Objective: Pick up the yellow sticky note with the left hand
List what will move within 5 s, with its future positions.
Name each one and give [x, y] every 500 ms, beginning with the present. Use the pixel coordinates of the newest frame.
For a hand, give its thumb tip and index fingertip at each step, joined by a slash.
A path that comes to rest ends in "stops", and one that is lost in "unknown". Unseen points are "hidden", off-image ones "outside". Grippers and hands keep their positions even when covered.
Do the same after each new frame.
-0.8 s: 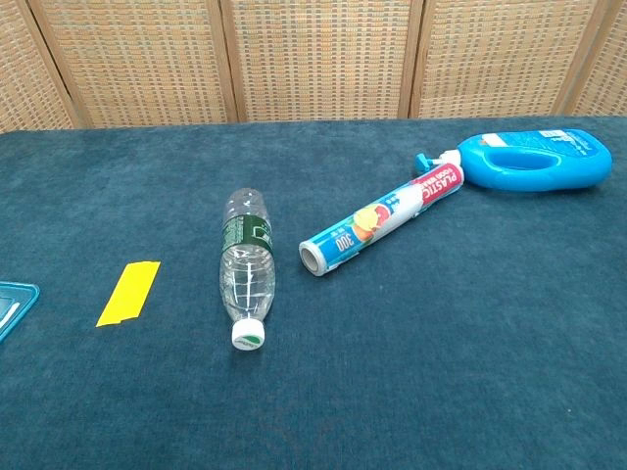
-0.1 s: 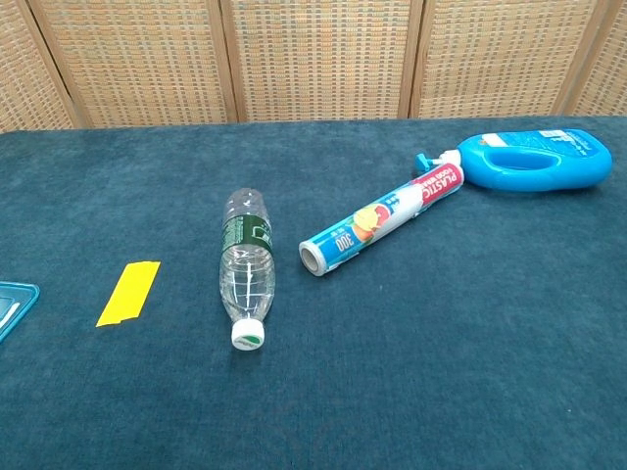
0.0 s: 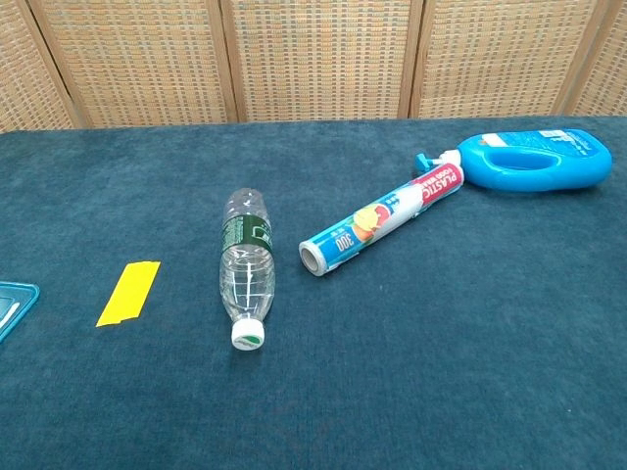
left robot hand: outside outside outside [89, 298]/[116, 202] [121, 324]/[150, 232] [124, 319]/[152, 239] [115, 289]/[145, 231] [110, 261]/[145, 210] [97, 299]/[126, 234] [104, 322]/[132, 254] [113, 323]/[137, 264]

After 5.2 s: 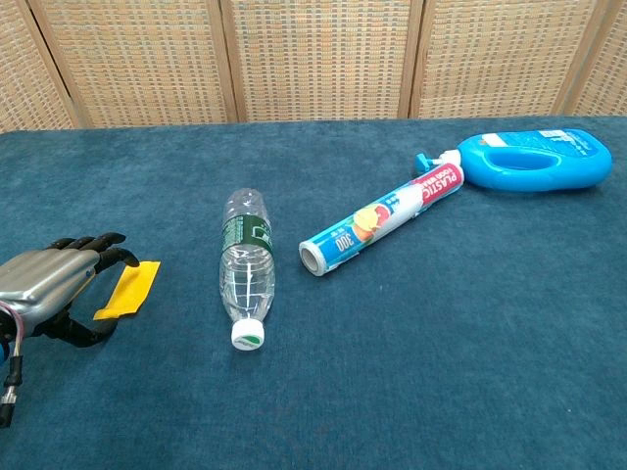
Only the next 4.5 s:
yellow sticky note: [129, 290] [129, 289] [129, 288] [130, 285] [130, 283] [131, 270] [127, 250] [126, 213] [146, 155] [206, 215]
left robot hand: [115, 318]/[137, 265] [117, 313]/[136, 269] [119, 312]/[133, 285] [122, 304]/[122, 298] [122, 297]/[122, 289] [125, 264]/[124, 258] [120, 237]/[120, 230] [112, 193]/[111, 186] [122, 140]/[119, 129] [168, 208]/[161, 192]

